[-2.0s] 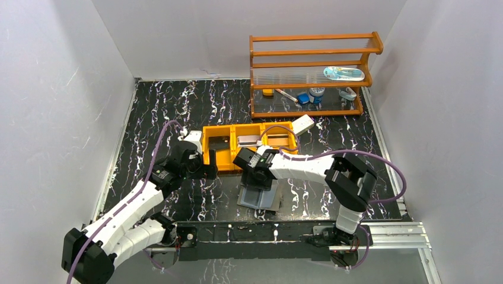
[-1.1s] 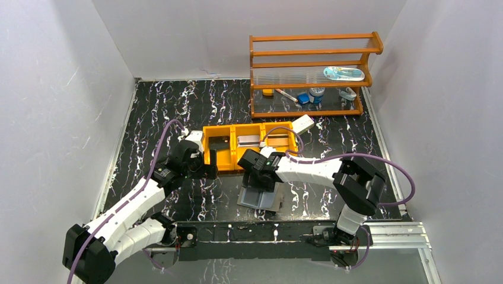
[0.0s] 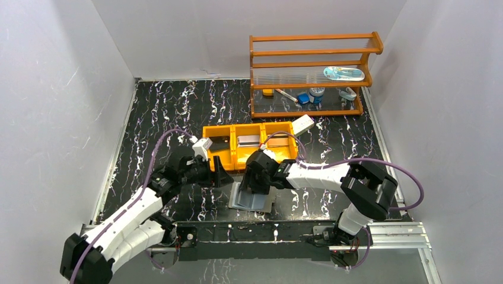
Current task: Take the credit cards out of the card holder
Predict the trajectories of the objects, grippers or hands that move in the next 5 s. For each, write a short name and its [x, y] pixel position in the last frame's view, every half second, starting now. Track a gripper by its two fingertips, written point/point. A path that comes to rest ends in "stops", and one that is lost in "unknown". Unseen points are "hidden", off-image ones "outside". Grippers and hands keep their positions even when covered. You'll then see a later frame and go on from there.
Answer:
robot's left gripper: [223, 179]/[233, 180] [233, 195]/[239, 194] [240, 201]/[244, 201] [242, 199]/[243, 199] [247, 197]/[251, 197] [251, 201]/[254, 201] [253, 203]/[258, 204] [241, 194]/[248, 195] [242, 194]/[251, 195] [247, 196]/[255, 197] [250, 201]/[255, 201]
robot's right gripper: [240, 188]/[253, 191] [239, 188]/[251, 191] [239, 188]/[251, 192] [237, 184]/[253, 189] [247, 177]/[264, 184] [257, 177]/[271, 185] [259, 177]/[271, 184] [258, 180]/[267, 185] [258, 192]/[266, 196] stops

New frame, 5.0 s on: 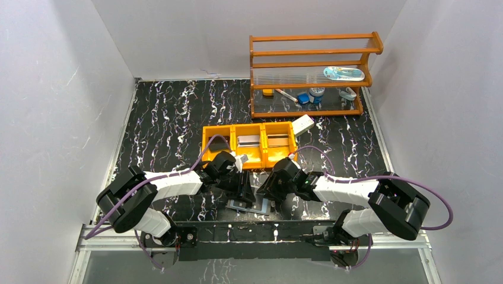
first black credit card: [257, 200] [256, 200] [256, 200] [256, 199] [252, 196] [250, 195] [250, 194] [250, 194] [250, 193] [246, 188] [241, 183]
robot's left gripper: [249, 201]/[255, 201] [249, 202]/[249, 202] [248, 201]/[250, 201] [252, 203]/[252, 203] [249, 201]/[249, 201] [248, 201]/[248, 201] [249, 202]/[251, 202] [252, 197]/[253, 197] [252, 196]/[252, 196] [250, 195]/[250, 195] [244, 183]/[244, 183]

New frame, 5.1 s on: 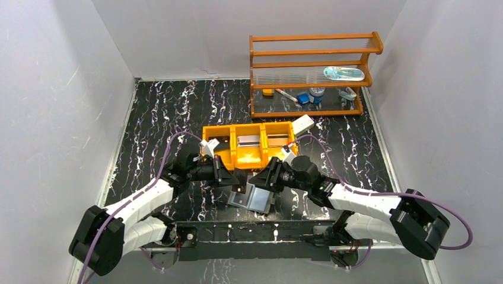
first black credit card: [240, 181] [240, 179] [240, 178] [240, 178] [240, 177] [232, 162] [219, 148] stops
robot's left gripper: [239, 182]/[239, 182] [240, 181]/[240, 181] [240, 181]/[240, 181] [240, 180]/[241, 180] [240, 179]/[240, 179] [230, 157]/[230, 157] [217, 148]/[217, 148] [215, 141]/[215, 141] [216, 138]/[216, 138] stops
robot's right gripper: [250, 180]/[256, 184] [245, 181]/[248, 183] [244, 180]/[244, 180] [245, 181]/[245, 181] [245, 181]/[246, 181] [250, 180]/[254, 184] [259, 178]/[266, 183] [265, 176]/[272, 182] [267, 176]/[275, 183] stops

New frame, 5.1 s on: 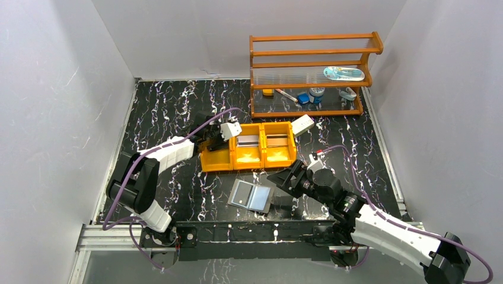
robot's left gripper: [217, 136]/[218, 137] [217, 141]/[218, 144] [217, 139]/[219, 143] [218, 143]/[221, 148] [215, 146]/[217, 152] [214, 140]/[216, 145] [212, 142]/[215, 149] [202, 126]/[216, 136] [205, 154]/[221, 160] [222, 178]/[232, 178] [225, 193]/[236, 192]
robot's right gripper: [269, 176]/[278, 183] [271, 175]/[279, 183] [271, 177]/[280, 185] [271, 177]/[280, 185] [272, 178]/[281, 187] [273, 177]/[281, 186] [273, 179]/[282, 188] [270, 178]/[279, 186] [253, 177]/[262, 183] [245, 185]/[253, 190] [249, 191]/[254, 195]

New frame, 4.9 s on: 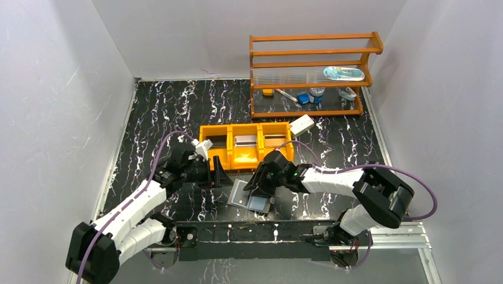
second black credit card: [242, 194] [244, 191] [245, 191] [245, 192] [245, 192] [245, 192] [246, 193] [250, 194] [257, 196] stops
robot's left gripper: [224, 185]/[233, 184] [229, 193]/[238, 192] [236, 191]/[243, 191] [240, 197]/[244, 197] [239, 200]/[242, 200] [239, 199]/[241, 200] [239, 199]/[241, 199] [239, 199]/[241, 199] [236, 195]/[242, 195] [248, 190]/[254, 190] [246, 198]/[249, 199]
robot's right gripper: [245, 188]/[253, 194] [252, 191]/[256, 193] [251, 191]/[255, 192] [250, 191]/[254, 193] [248, 192]/[252, 194] [250, 194]/[250, 195] [251, 194]/[253, 195] [253, 195]/[254, 195] [260, 199]/[260, 199] stops

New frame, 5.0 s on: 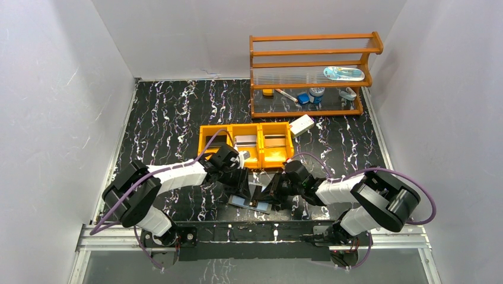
robot's left gripper: [247, 197]/[251, 198] [245, 199]/[248, 199] [245, 199]/[248, 199] [245, 199]/[248, 200] [244, 199]/[248, 199] [244, 199]/[247, 200] [244, 199]/[247, 200] [244, 200]/[247, 200] [244, 200]/[247, 200] [239, 191]/[248, 192] [234, 182]/[245, 179]
robot's right gripper: [257, 198]/[259, 200] [256, 195]/[260, 200] [256, 194]/[259, 198] [255, 194]/[258, 196] [255, 193]/[258, 195] [252, 190]/[254, 192] [253, 190]/[254, 190] [257, 191]/[258, 192] [254, 191]/[255, 192] [261, 186]/[261, 186] [264, 188]/[264, 188]

